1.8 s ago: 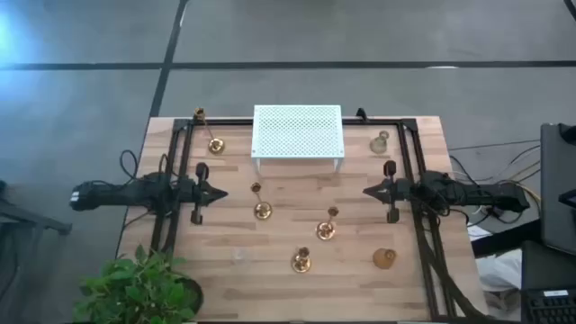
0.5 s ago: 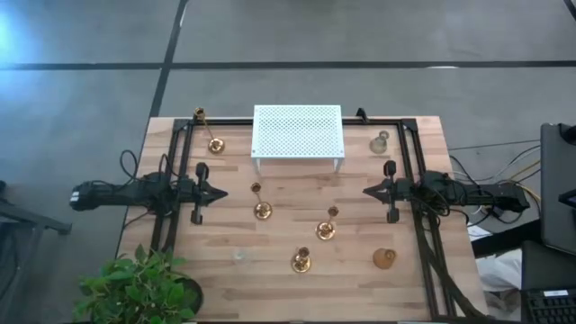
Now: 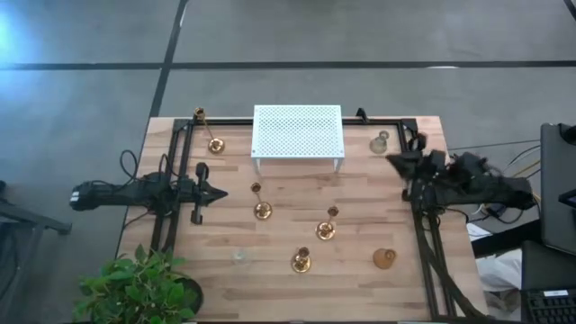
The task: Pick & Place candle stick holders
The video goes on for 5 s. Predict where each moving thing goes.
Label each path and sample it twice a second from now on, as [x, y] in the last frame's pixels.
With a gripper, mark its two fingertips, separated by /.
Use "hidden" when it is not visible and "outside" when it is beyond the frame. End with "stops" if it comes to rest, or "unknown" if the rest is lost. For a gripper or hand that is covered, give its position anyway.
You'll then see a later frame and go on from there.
robot's right gripper: [385, 155]/[385, 155] [380, 127]/[380, 127] [369, 138]/[369, 138] [368, 161]/[368, 161] [369, 161]/[369, 161] [363, 184]/[363, 184] [356, 197]/[356, 197] [367, 219]/[367, 219] [356, 232]/[356, 232] [344, 235]/[344, 235] [336, 227]/[336, 227]

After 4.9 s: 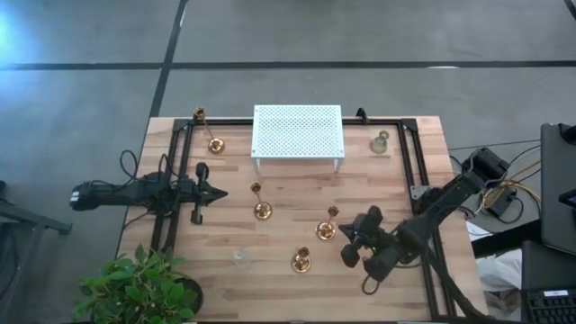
tall gold candlestick holder: [328, 224] [328, 224] [328, 224] [328, 224] [328, 219] [339, 167] [338, 125] [334, 103] [333, 93] [332, 88] [334, 87]
robot's right gripper: [338, 228]/[338, 228] [333, 223]/[336, 220] [329, 226]/[335, 216] [325, 218]/[330, 212] [325, 213]/[326, 213] [339, 157]/[339, 157] [339, 113]/[339, 113] [332, 97]/[332, 96] [334, 80]/[334, 79] [326, 81]/[326, 81] [330, 76]/[330, 75]

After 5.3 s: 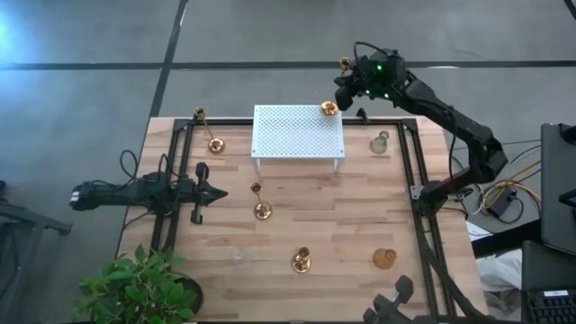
robot's right gripper: [336, 80]/[336, 80] [330, 83]/[330, 83] [330, 83]/[330, 83] [328, 84]/[329, 83] [327, 86]/[328, 86] [327, 88]/[327, 87] [327, 93]/[329, 91] [325, 94]/[331, 88] [336, 94]/[344, 85] [367, 98]/[375, 90] [394, 140]/[402, 134]

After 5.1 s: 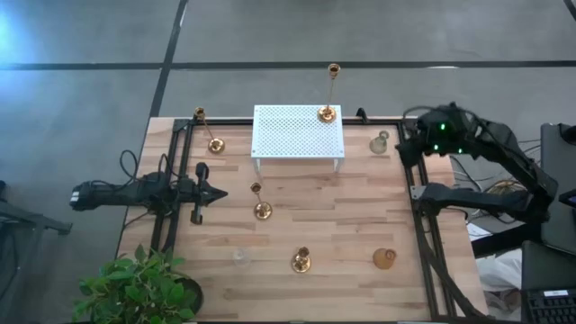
robot's right gripper: [393, 148]/[401, 143] [377, 157]/[386, 153] [371, 160]/[382, 157] [365, 161]/[381, 157] [367, 162]/[381, 158] [371, 149]/[386, 146] [368, 141]/[383, 139] [375, 138]/[381, 137] [378, 140]/[378, 140] [371, 145]/[380, 142] [369, 143]/[386, 139]

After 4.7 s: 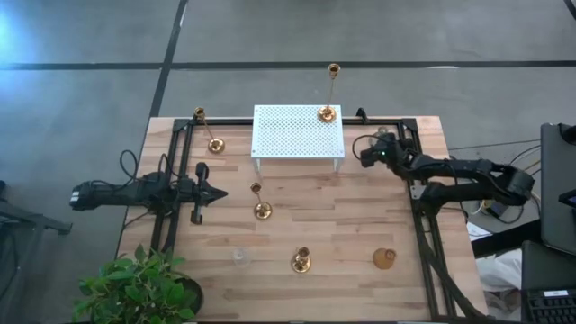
green glass candle holder: [378, 139] hidden hidden hidden hidden hidden hidden hidden [356, 147] [337, 147] [306, 141]
robot's right gripper: [370, 146]/[384, 142] [369, 140]/[386, 137] [371, 132]/[386, 132] [371, 131]/[384, 131] [376, 131]/[382, 131] [380, 132]/[387, 132] [380, 126]/[385, 125] [377, 130]/[381, 126] [350, 145]/[353, 139] [332, 145]/[336, 140] [301, 133]/[305, 127]

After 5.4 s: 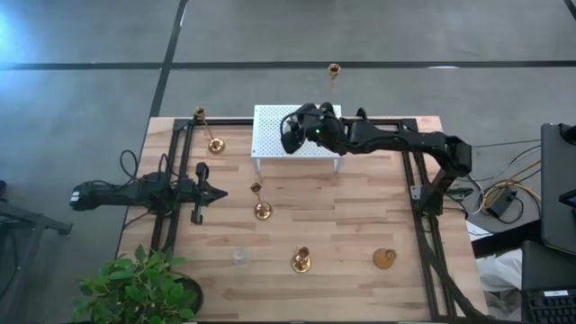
robot's right gripper: [290, 119]/[296, 114] [294, 113]/[300, 110] [298, 113]/[304, 110] [296, 117]/[303, 116] [286, 108]/[293, 107] [290, 103]/[297, 103] [294, 105]/[301, 104] [298, 104]/[305, 104] [297, 100]/[303, 100] [292, 102]/[298, 102] [292, 103]/[298, 103]

